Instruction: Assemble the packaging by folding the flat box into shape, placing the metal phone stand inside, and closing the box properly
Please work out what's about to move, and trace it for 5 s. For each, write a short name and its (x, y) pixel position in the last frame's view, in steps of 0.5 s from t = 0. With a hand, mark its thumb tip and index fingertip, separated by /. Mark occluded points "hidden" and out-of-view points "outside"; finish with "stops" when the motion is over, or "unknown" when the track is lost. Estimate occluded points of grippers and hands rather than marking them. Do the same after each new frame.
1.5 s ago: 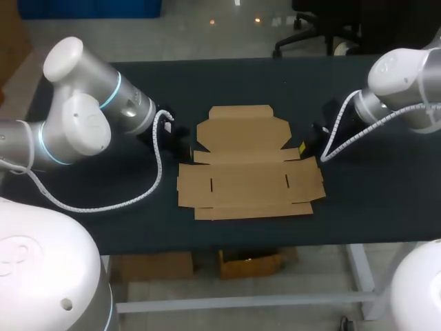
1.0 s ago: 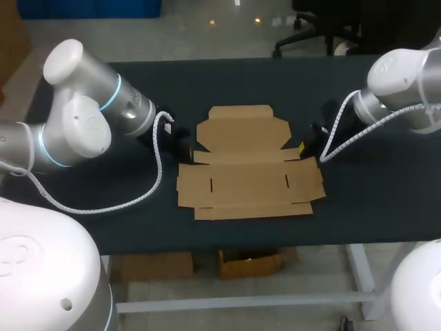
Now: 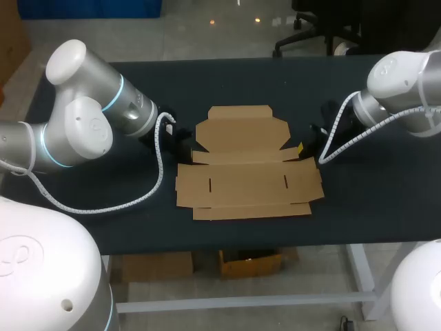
robot's left gripper: (189, 156) (189, 156) (191, 155) (191, 154) (192, 155) (192, 156) (193, 156) (197, 154) (201, 153) (202, 152) (204, 151)
robot's right gripper: (303, 153) (303, 153) (302, 153) (301, 152) (301, 153) (300, 154) (299, 154) (297, 154) (296, 152) (295, 150) (291, 148)

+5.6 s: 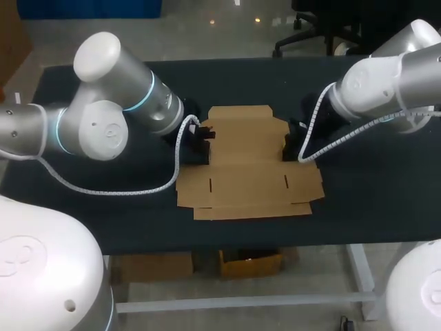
robot's left gripper: (206, 150) (208, 152) (211, 152) (213, 153) (215, 154) (216, 155) (216, 156) (218, 157) (216, 154) (210, 149) (203, 149)
robot's right gripper: (287, 148) (286, 149) (284, 149) (282, 151) (280, 152) (277, 151) (276, 154) (277, 157) (278, 154) (292, 151) (300, 153)

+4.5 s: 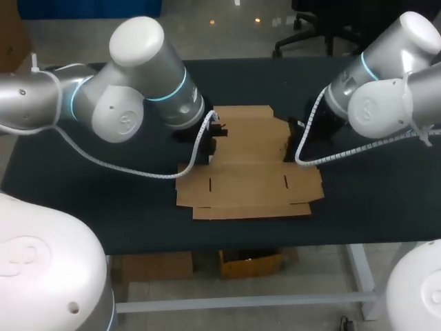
flat cardboard box: (248, 166) (248, 166) (248, 166) (248, 166) (241, 148) (234, 128) stops
hand on the left: outside outside outside (271, 54)/(270, 63) (220, 94)/(212, 94) (212, 57)/(207, 59) outside outside outside outside outside
hand on the right: outside outside outside outside outside (361, 12)/(366, 17) (390, 15)/(395, 19) (419, 19)/(425, 21) outside outside outside
robot's left gripper: (210, 149) (203, 149) (195, 153) (184, 165) (182, 180) (180, 190) (178, 192) (179, 190) (180, 189) (181, 185) (181, 185)
robot's right gripper: (292, 151) (300, 153) (312, 152) (321, 159) (331, 173) (336, 184) (338, 185) (339, 183) (338, 180) stops

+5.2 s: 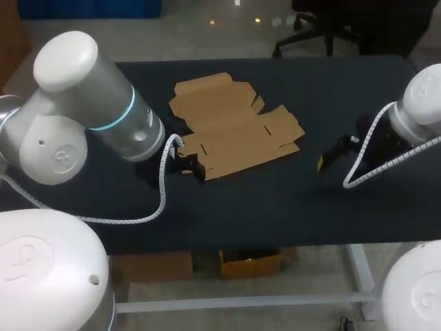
robot's left gripper: (182, 180) (178, 171) (174, 165) (170, 159) (163, 150) (162, 145) (161, 143) (163, 142) (161, 137) (160, 135) (159, 133)
robot's right gripper: (338, 173) (342, 160) (345, 148) (339, 137) (331, 126) (326, 121) (326, 120) (319, 115) (314, 115) (308, 118) (305, 121)

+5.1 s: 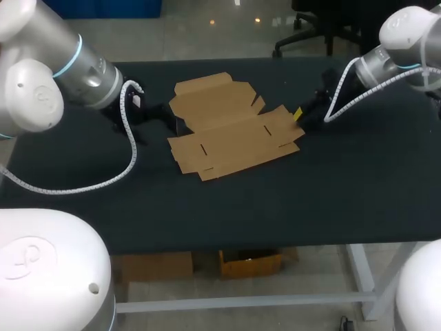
flat cardboard box: (234, 128) (234, 128) (234, 128) (235, 129) (236, 135) (237, 140) (238, 146) (241, 148) stops
robot's left gripper: (159, 133) (156, 134) (155, 135) (156, 136) (156, 137) (154, 139) (155, 142) (157, 145) stops
robot's right gripper: (304, 121) (300, 123) (296, 123) (297, 125) (300, 134) (303, 143) (307, 152) (310, 157) (317, 159) (321, 150) (322, 147)

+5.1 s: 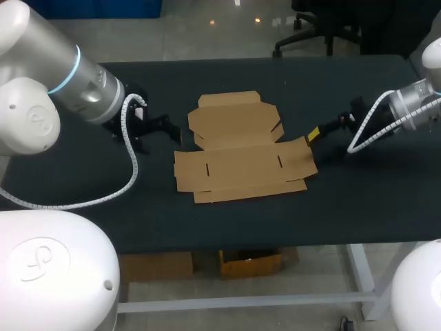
flat cardboard box: (242, 150) (242, 150) (242, 150) (242, 150) (242, 150) (242, 153) (243, 158) (244, 163) (246, 165) stops
robot's right gripper: (322, 147) (316, 139) (311, 140) (306, 143) (304, 147) (304, 152) (305, 157) (309, 168) (311, 170) stops

